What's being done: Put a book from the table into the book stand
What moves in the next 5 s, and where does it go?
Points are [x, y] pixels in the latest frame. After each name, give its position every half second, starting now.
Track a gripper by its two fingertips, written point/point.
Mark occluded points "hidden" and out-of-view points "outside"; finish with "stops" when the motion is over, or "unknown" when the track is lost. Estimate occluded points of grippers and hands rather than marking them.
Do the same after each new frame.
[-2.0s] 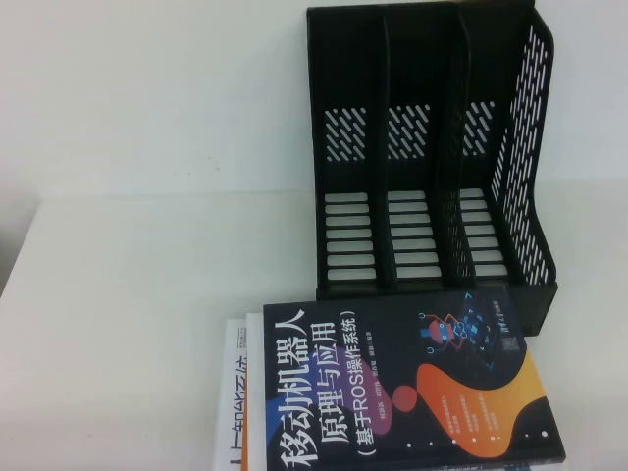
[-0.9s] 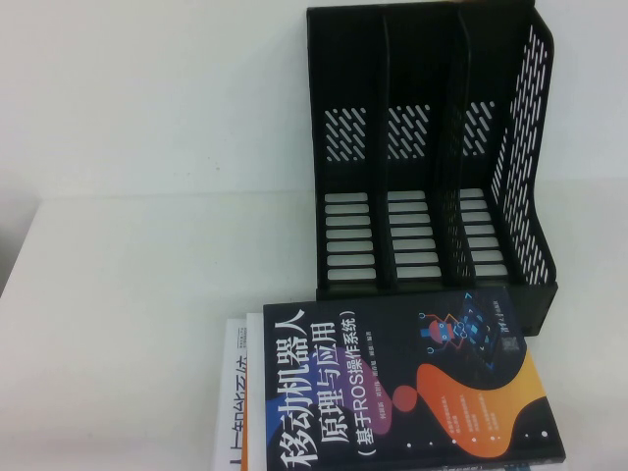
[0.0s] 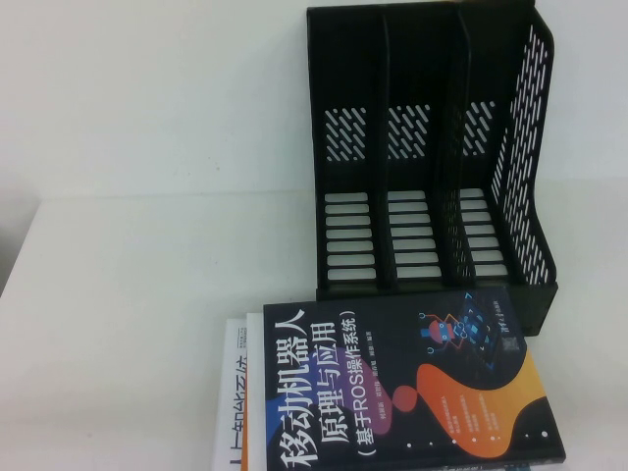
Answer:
dark blue ROS robotics book: [399, 381] [399, 381] [399, 381] [399, 381] [399, 381] [394, 381] [367, 385] [351, 386] [324, 386] [302, 386] [295, 386]
white car suspension book: [389, 392] [389, 392] [389, 392] [389, 392] [389, 392] [388, 392] [365, 394] [355, 395] stops
robot's left gripper: outside outside outside [137, 386]/[137, 386] [163, 368]/[163, 368] [163, 366]/[163, 366] [154, 364]/[168, 356] [146, 368]/[176, 349] [144, 370]/[175, 352] [145, 371]/[173, 351] [139, 374]/[162, 337]
robot's right gripper: outside outside outside outside [571, 376]/[571, 376] [526, 372]/[526, 372] [501, 382]/[501, 382] [484, 377]/[484, 377] [476, 390]/[476, 390] [439, 374]/[439, 374] [430, 377]/[430, 377]

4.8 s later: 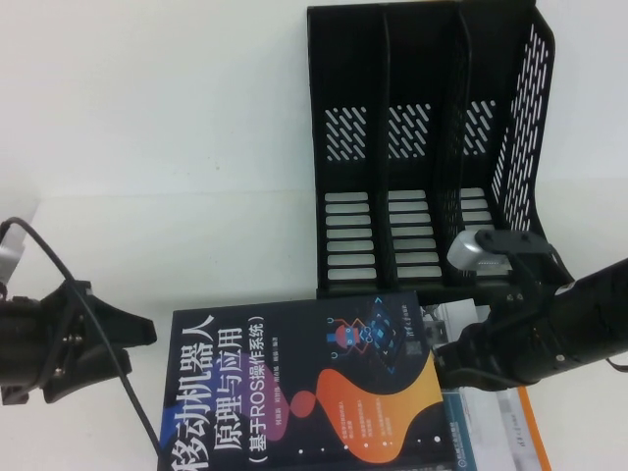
dark blue ROS robotics book: [299, 387] [287, 386] [272, 388] [257, 390] [234, 381] [223, 329] [215, 267] [207, 205] [256, 166] [311, 140] [327, 142]
robot's left gripper: [135, 359]/[154, 332] [159, 391]/[179, 349] [174, 393]/[188, 348] [206, 406]/[223, 373] [194, 393]/[203, 372] [158, 336]/[169, 316] [177, 219]/[184, 212] [190, 141]/[199, 133] [246, 56]/[256, 48] [283, 63]/[293, 57] [307, 85]/[317, 80]
robot's right gripper: [436, 378]/[436, 378] [423, 375]/[423, 375] [407, 376]/[407, 376] [389, 374]/[389, 374] [404, 391]/[405, 391] [472, 354]/[472, 354] [488, 346]/[488, 346] [498, 356]/[498, 356] [608, 331]/[608, 331] outside outside

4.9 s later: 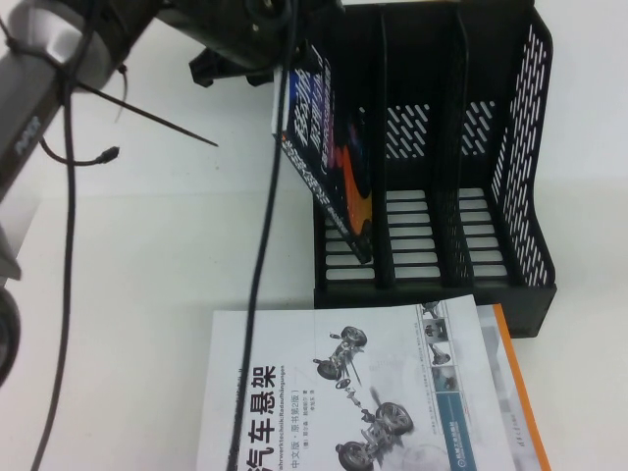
dark blue ROS robotics book: [327, 140] [327, 147] [327, 153] [327, 160] stops
robot's left gripper: [302, 76]/[312, 70] [310, 72]/[360, 61] outside outside [130, 184]/[130, 184] [139, 237]/[139, 237] outside outside stops

